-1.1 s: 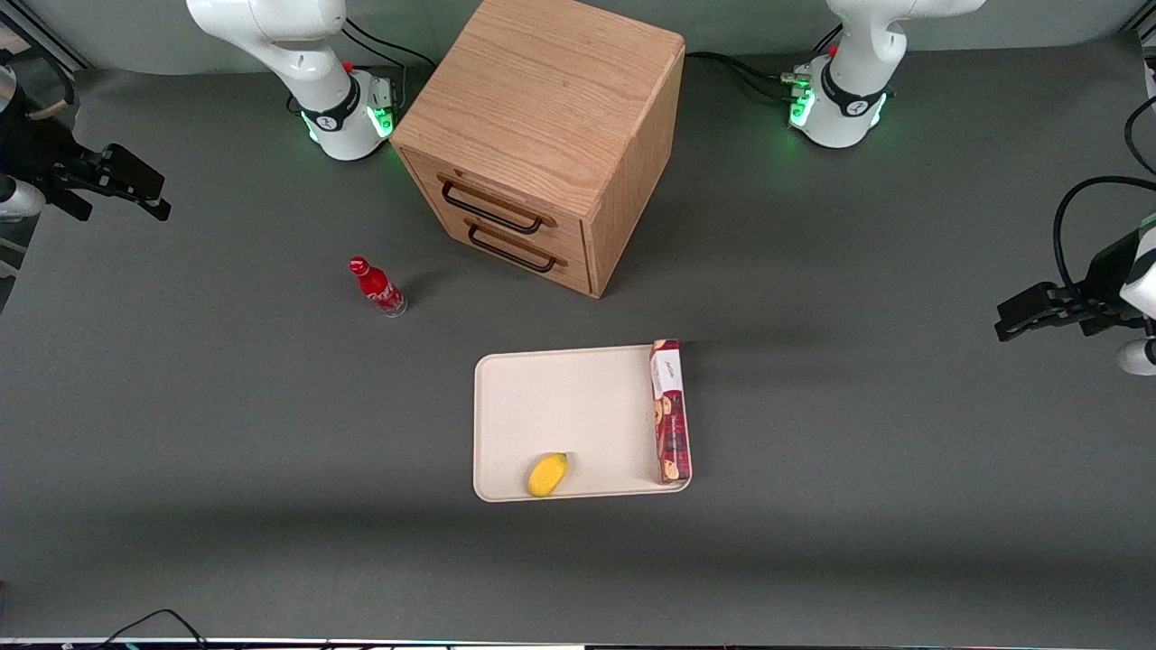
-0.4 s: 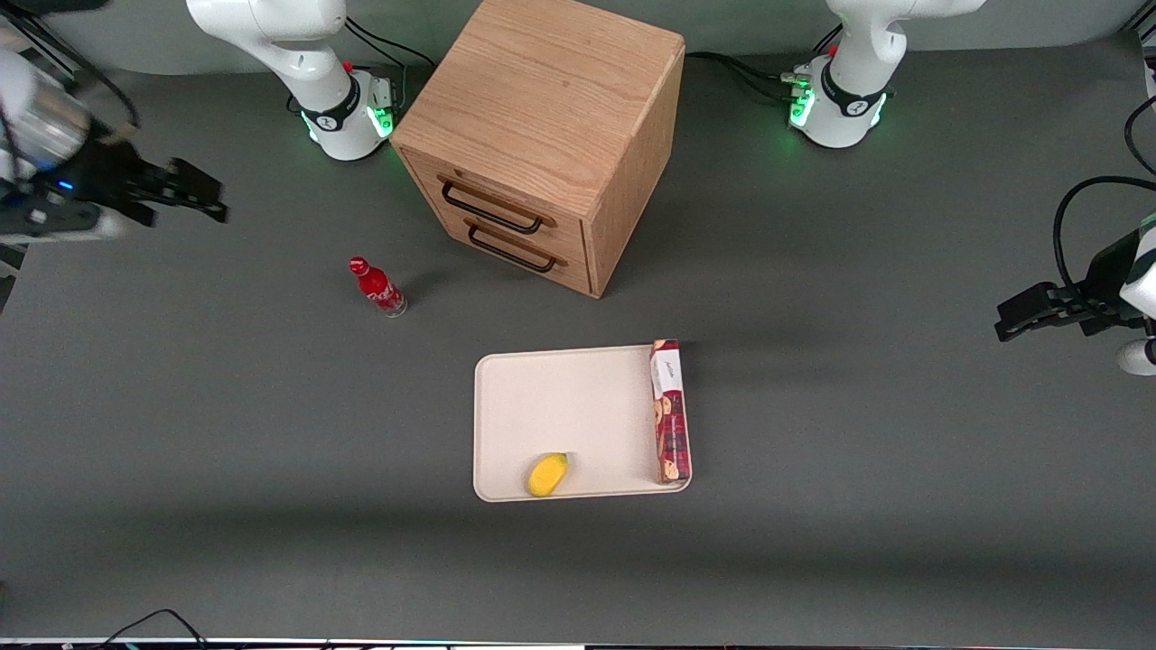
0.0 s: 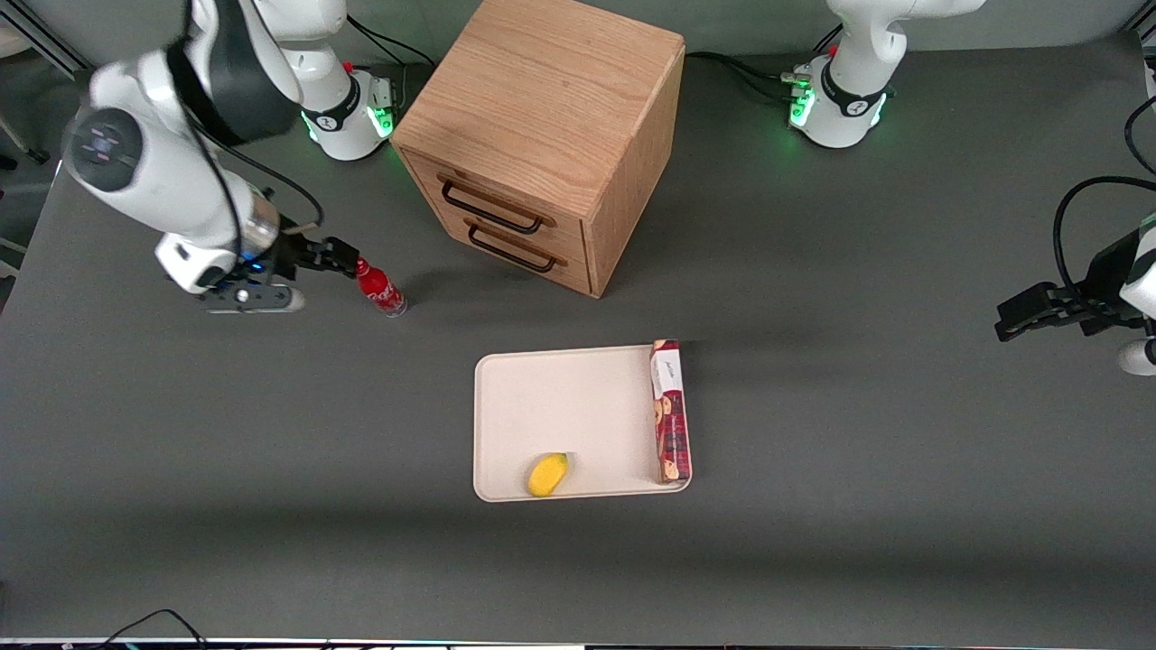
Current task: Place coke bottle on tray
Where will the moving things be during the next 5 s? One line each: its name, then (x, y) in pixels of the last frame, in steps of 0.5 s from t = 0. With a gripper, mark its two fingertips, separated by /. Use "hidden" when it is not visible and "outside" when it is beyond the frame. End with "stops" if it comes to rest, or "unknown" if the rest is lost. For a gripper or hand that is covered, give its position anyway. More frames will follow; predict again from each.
red coke bottle: (379, 289) (379, 289) (379, 289) (379, 289) (364, 285) (350, 282) (463, 334) (508, 371) stops
gripper: (293, 273)/(350, 271) (346, 275)/(395, 276) (346, 267)/(386, 268) (361, 267)/(377, 267) (329, 253)/(349, 253) (311, 248)/(334, 248) (446, 316)/(466, 321) (495, 352)/(512, 357) (474, 355)/(511, 367) (350, 270)/(419, 283) (122, 198)/(200, 205)

